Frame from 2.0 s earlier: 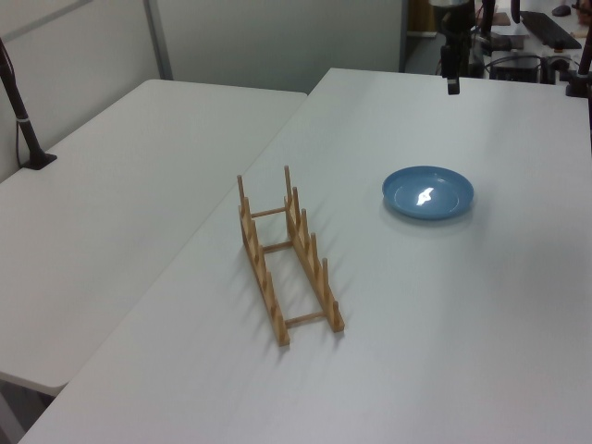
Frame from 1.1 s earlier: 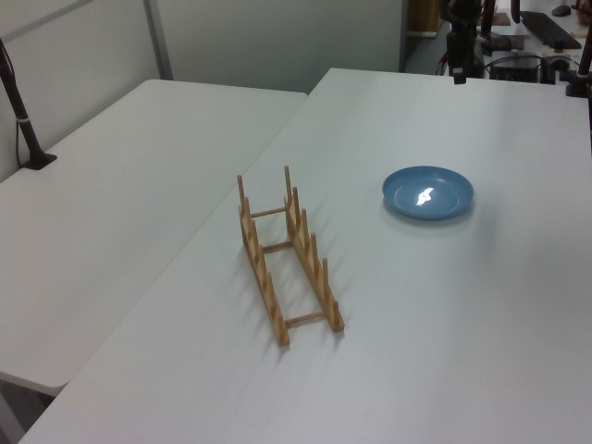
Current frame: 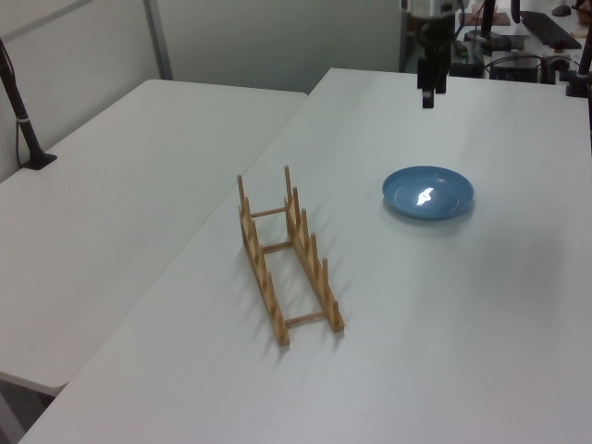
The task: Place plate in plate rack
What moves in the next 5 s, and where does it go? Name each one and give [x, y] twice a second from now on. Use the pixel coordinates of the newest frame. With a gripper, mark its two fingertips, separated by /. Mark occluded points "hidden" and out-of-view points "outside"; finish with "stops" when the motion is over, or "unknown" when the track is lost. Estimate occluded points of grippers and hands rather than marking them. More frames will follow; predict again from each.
blue plate: [428, 192] [428, 192] [428, 192] [428, 192] [428, 192] [422, 193] [419, 191] [406, 151] [374, 101] [324, 92] [290, 119]
gripper: [442, 93]/[430, 107] [437, 131]/[430, 144] [435, 152]/[430, 163] [434, 158]/[431, 168] [428, 168]/[426, 175] [426, 171]/[426, 172] [424, 170]/[424, 171] [417, 127]/[417, 128] [386, 60]/[386, 61] [344, 53]/[343, 54] [315, 73]/[314, 75]

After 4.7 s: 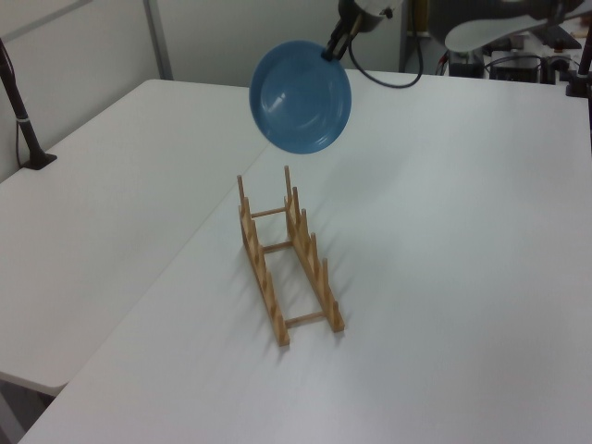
blue plate: [301, 97] [279, 141] [275, 169] [278, 186] [280, 179] [288, 171] [291, 186] [292, 201] [294, 207] [294, 213] [290, 216]
gripper: [328, 55]/[327, 56] [305, 93]/[304, 95] [298, 122]/[298, 124] [303, 141]/[302, 143] [300, 126]/[299, 129] [318, 118]/[317, 121] [314, 132]/[314, 134] [313, 150]/[313, 153] [309, 158]/[305, 171] [306, 168]/[302, 181] [296, 172]/[290, 186]

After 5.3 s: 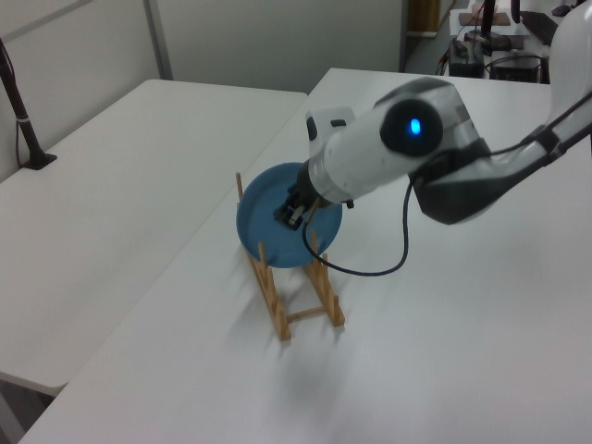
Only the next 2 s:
gripper: [291, 190]/[279, 210] [331, 180]/[309, 204] [397, 125]/[382, 150] [433, 83]/[421, 102] [435, 80]/[423, 99]

